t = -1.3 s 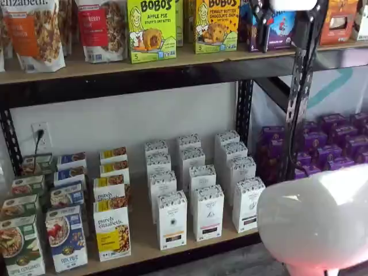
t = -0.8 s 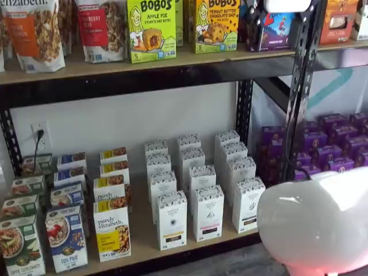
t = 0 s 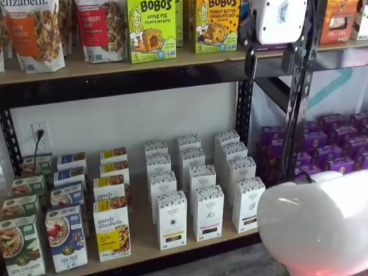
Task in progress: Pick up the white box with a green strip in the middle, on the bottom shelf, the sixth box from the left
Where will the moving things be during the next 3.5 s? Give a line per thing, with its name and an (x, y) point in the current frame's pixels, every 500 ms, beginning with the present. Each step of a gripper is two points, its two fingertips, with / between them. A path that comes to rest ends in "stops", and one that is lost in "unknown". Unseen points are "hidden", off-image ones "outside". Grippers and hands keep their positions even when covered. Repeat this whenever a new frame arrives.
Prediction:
white gripper with black fingers: (249, 77)/(286, 74) (245, 101)/(278, 99) (241, 125)/(271, 124) (240, 146)/(268, 144) (242, 164)/(267, 161) (242, 174)/(265, 171) (243, 181)/(264, 177) (242, 191)/(264, 187)

